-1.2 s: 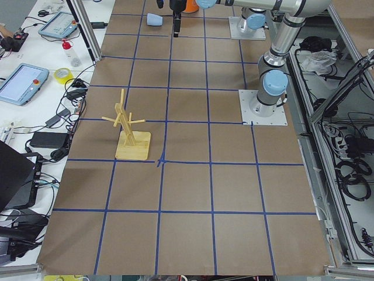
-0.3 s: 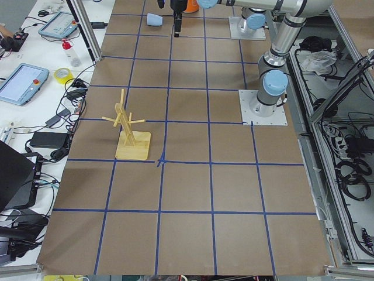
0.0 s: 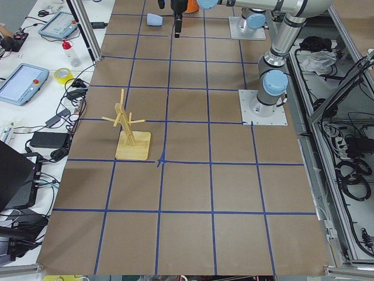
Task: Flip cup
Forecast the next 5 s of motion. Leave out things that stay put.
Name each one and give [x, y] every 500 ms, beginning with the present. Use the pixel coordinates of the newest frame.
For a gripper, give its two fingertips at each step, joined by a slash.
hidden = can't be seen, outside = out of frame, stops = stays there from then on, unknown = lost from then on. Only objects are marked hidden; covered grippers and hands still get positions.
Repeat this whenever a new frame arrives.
light blue cup: [154, 20] [154, 20] [154, 20] [154, 20] [154, 20] [154, 19] [152, 18] [151, 26] [150, 39] [152, 51] [157, 61]
left gripper: [162, 9]/[162, 4] [162, 9]/[162, 4] [162, 9]/[162, 4] [162, 9]/[162, 4] [158, 16]/[158, 11] [155, 22]/[155, 16] [153, 23]/[153, 17] [153, 31]/[151, 25] [155, 43]/[148, 38] [159, 54]/[149, 49] [164, 61]/[152, 58]

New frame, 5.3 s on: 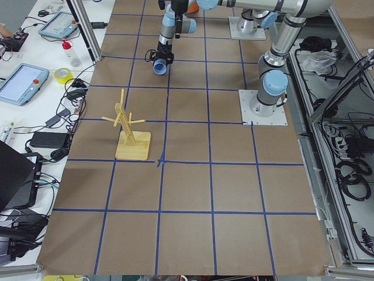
light blue cup: [160, 67] [159, 67] [158, 68] [157, 69] [157, 69] [156, 69] [156, 70] hidden hidden [143, 72] [141, 88]
left gripper: [167, 64]/[154, 63] [165, 65]/[154, 64] [164, 65]/[153, 64] [164, 66]/[152, 65] [163, 66]/[152, 65] [163, 67]/[152, 65] [164, 66]/[151, 65] [165, 64]/[149, 62] [164, 59]/[149, 58] [164, 55]/[148, 54] [163, 54]/[148, 53]
right gripper: [178, 38]/[178, 33] [171, 48]/[173, 43] [164, 58]/[167, 54] [160, 64]/[164, 61] [159, 66]/[162, 64] [157, 68]/[161, 67] [156, 69]/[159, 68] [153, 68]/[156, 68] [147, 70]/[149, 68] [142, 72]/[144, 71] [142, 83]/[144, 82]

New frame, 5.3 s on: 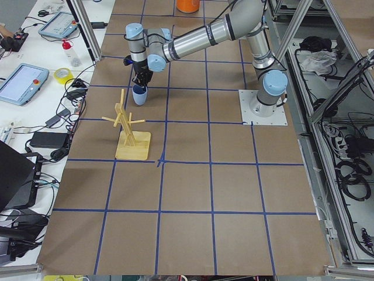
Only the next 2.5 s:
left gripper: [163, 53]/[148, 52] [163, 46]/[149, 44] [164, 39]/[151, 36] outside outside outside
right gripper: [142, 89]/[144, 88] [140, 85]/[148, 81] [139, 81]/[152, 73] [157, 58]/[166, 48] [168, 44]/[173, 35] [169, 44]/[170, 37]

